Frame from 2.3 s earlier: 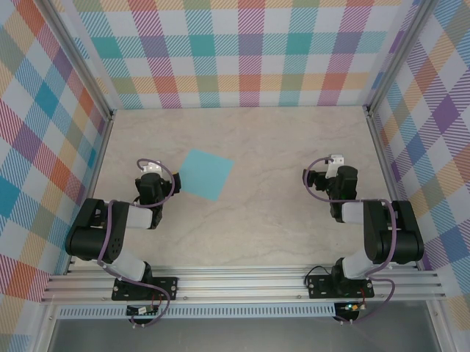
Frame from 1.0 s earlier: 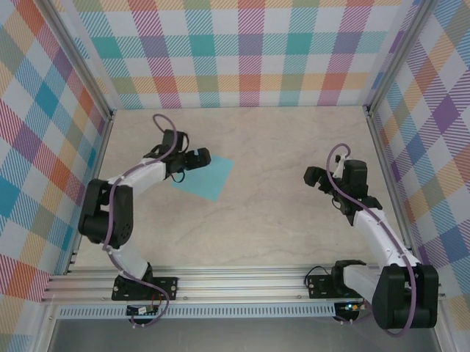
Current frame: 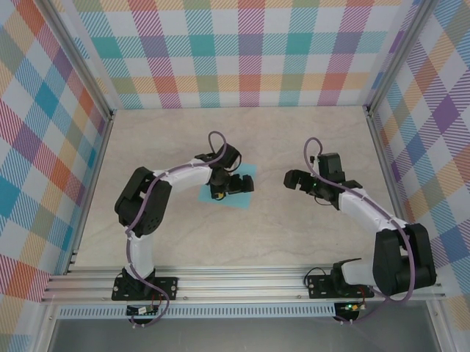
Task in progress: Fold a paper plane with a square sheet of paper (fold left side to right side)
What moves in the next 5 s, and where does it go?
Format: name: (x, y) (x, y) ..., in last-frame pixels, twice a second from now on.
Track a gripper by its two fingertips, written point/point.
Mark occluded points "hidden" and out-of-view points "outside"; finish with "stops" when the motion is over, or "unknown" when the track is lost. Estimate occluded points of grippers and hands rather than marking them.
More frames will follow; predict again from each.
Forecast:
light blue square paper: (228, 183) (238, 187) (239, 187) (238, 187) (236, 186) (242, 171) (245, 154) (237, 155) (241, 163) (242, 183) (242, 191)
robot's left gripper: (226, 196)/(249, 192) (230, 198)/(253, 194) (215, 195)/(237, 188) (215, 197)/(236, 190) (214, 197)/(235, 190) (193, 175)/(213, 166) (207, 153)/(220, 151) (217, 149)/(224, 150) (224, 156)/(224, 156) (230, 183)/(230, 183) (226, 187)/(229, 186)
robot's right gripper: (287, 180)/(309, 185) (280, 169)/(299, 175) (252, 166)/(272, 169) (245, 172)/(262, 174) (243, 180)/(252, 180) (248, 164)/(251, 164) (250, 151)/(251, 151) (246, 153)/(246, 153) (252, 149)/(257, 149) (266, 162)/(275, 165) (256, 186)/(261, 189)

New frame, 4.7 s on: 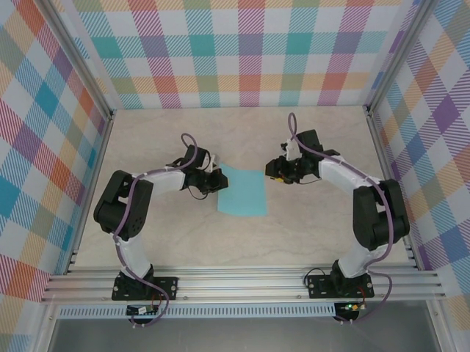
light blue square paper: (242, 191) (242, 191) (249, 190) (253, 189) stops
robot's left gripper: (228, 186)/(229, 186) (226, 188)/(232, 185) (241, 184)/(249, 179) (244, 185)/(253, 179) (246, 185)/(256, 178) (246, 187)/(256, 180) (246, 187)/(256, 180) (245, 188)/(255, 181) (237, 186)/(250, 180) (239, 191)/(249, 187) (240, 190)/(249, 187)
robot's right gripper: (264, 174)/(270, 177) (255, 190)/(261, 193) (255, 189)/(261, 192) (256, 187)/(262, 191) (257, 187)/(263, 190) (268, 170)/(273, 175) (257, 180)/(262, 185) (260, 184)/(260, 184) (263, 184)/(263, 184) (264, 185)/(264, 185) (266, 181)/(272, 184)

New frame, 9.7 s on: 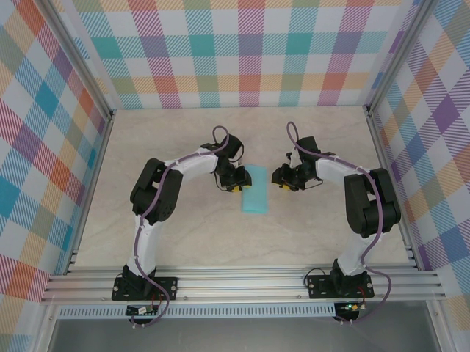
robot's left gripper: (242, 190)/(249, 187) (243, 190)/(250, 188) (243, 190)/(249, 188) (243, 190)/(249, 188) (243, 190)/(249, 188) (243, 190)/(250, 188) (243, 190)/(250, 188) (243, 190)/(250, 188) (243, 190)/(250, 188) (240, 183)/(252, 180) (250, 183)/(258, 180)
robot's right gripper: (272, 183)/(279, 186) (272, 183)/(279, 186) (272, 183)/(278, 186) (271, 183)/(278, 186) (271, 183)/(277, 187) (271, 183)/(277, 187) (267, 185)/(270, 187) (263, 191)/(265, 193) stops

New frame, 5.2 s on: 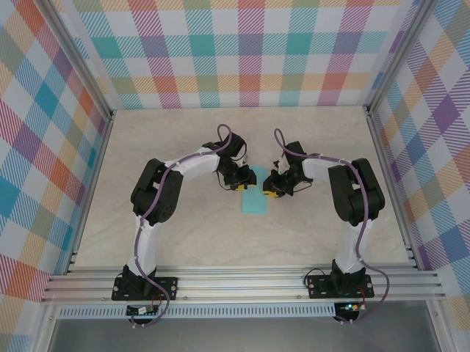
robot's left gripper: (247, 188)/(255, 186) (244, 191)/(251, 189) (234, 190)/(242, 187) (249, 183)/(256, 181) (247, 187)/(254, 185) (236, 184)/(243, 182) (247, 179)/(254, 178) (247, 181)/(254, 179) (245, 175)/(253, 173) (246, 172)/(255, 169) (249, 170)/(256, 167)

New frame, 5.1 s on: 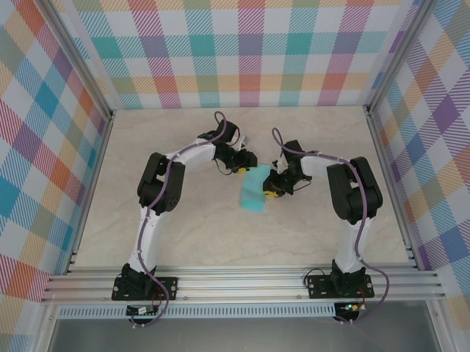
robot's left gripper: (250, 169)/(257, 167) (251, 168)/(258, 165) (246, 161)/(254, 158) (242, 164)/(250, 161) (251, 182)/(258, 179) (251, 184)/(258, 181) (251, 184)/(258, 181) (251, 184)/(259, 181) (250, 182)/(259, 179) (247, 195)/(255, 193) (245, 202)/(252, 202)
robot's right gripper: (263, 194)/(265, 195) (263, 194)/(265, 195) (263, 194)/(265, 195) (263, 194)/(265, 195) (263, 193)/(265, 194) (266, 190)/(267, 190) (265, 177)/(265, 177) stops

